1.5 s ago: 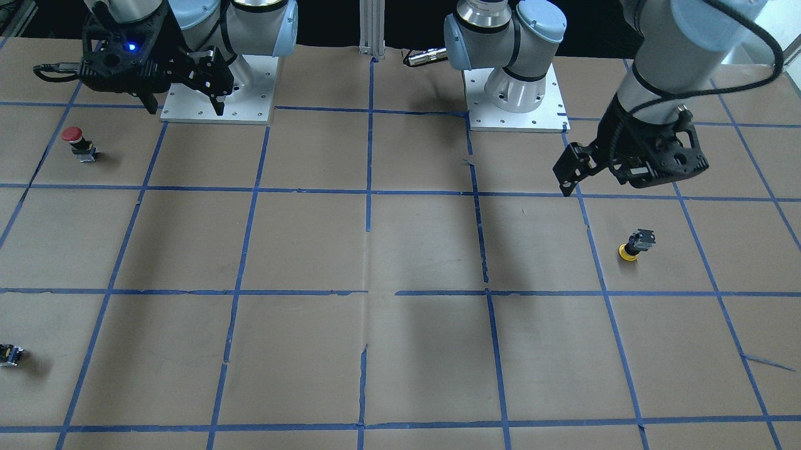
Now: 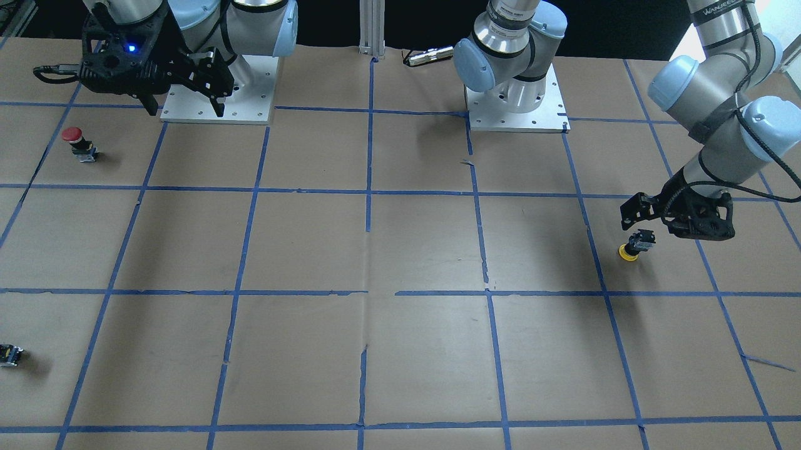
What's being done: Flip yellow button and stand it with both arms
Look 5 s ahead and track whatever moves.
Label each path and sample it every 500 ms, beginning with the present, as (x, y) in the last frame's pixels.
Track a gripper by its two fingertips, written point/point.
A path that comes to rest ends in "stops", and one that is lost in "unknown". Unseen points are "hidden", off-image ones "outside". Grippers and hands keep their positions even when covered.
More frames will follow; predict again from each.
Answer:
yellow push button: (637, 245) (637, 245) (637, 245) (631, 247) (615, 251) (571, 245) (478, 221) (385, 196) (337, 163) (316, 138) (318, 141)
robot's left gripper: (666, 230)/(623, 227) (660, 234)/(620, 231) (648, 236)/(625, 234) (650, 236)/(627, 234) (647, 236)/(629, 235) (589, 244)/(576, 239) (483, 238)/(477, 228) (398, 203)/(397, 187) (343, 154)/(348, 132) (333, 143)/(340, 121) (333, 146)/(339, 124)
robot's right gripper: (218, 113)/(158, 112) (218, 113)/(157, 112) (215, 112)/(155, 110) (215, 113)/(154, 110) (215, 114)/(154, 110) (216, 115)/(155, 112) (234, 119)/(178, 115) (249, 120)/(212, 118) (261, 137)/(236, 133) (276, 132)/(261, 126) (292, 134)/(275, 126)

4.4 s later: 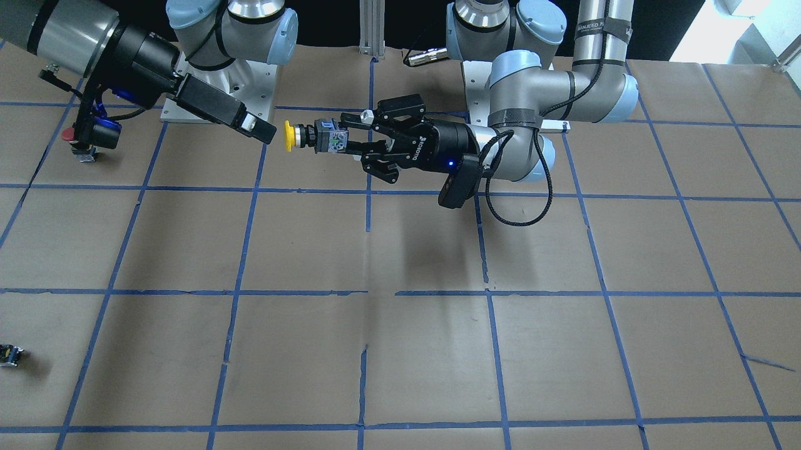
yellow push button: (315, 136) (318, 141) (318, 141) (316, 141) (315, 140) (279, 149) (225, 164) (170, 178) (100, 197) (44, 219) (41, 229)
robot's left gripper: (334, 142)/(340, 120) (333, 146)/(339, 124) (333, 146)/(339, 124) (333, 146)/(339, 124) (333, 146)/(339, 124) (334, 153)/(344, 119) (337, 154)/(346, 107) (364, 180)/(337, 149) (434, 215)/(390, 204) (505, 190)/(451, 185) (542, 182)/(482, 177)
robot's right gripper: (271, 136)/(254, 130) (290, 132)/(273, 124) (298, 141)/(281, 130) (300, 142)/(286, 129) (301, 141)/(295, 134) (300, 141)/(293, 134) (260, 156)/(253, 149) (159, 175)/(145, 172) (97, 193)/(76, 199) (44, 214)/(22, 228) (26, 222)/(6, 238)

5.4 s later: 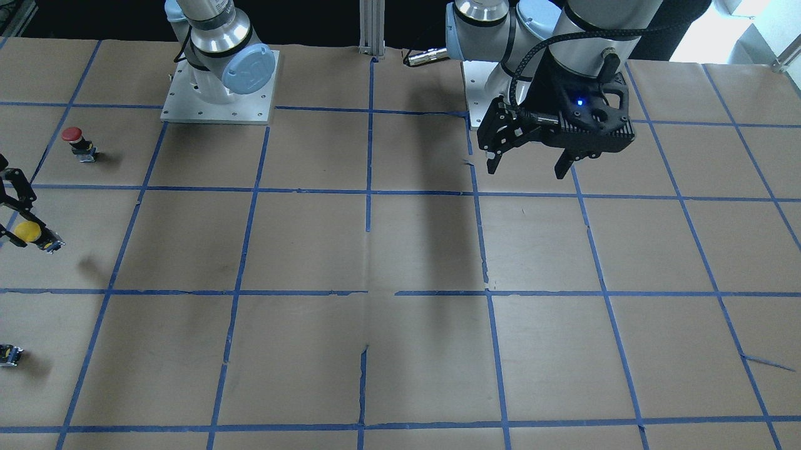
robot's right gripper: (40, 227)/(24, 244) (36, 225)/(21, 241) (41, 226)/(28, 242) (48, 226)/(35, 242) (50, 219)/(28, 244) (29, 198)/outside (43, 165)/outside (135, 139)/(75, 145) (228, 118)/(172, 109) (229, 125)/(175, 111) (210, 138)/(155, 125)

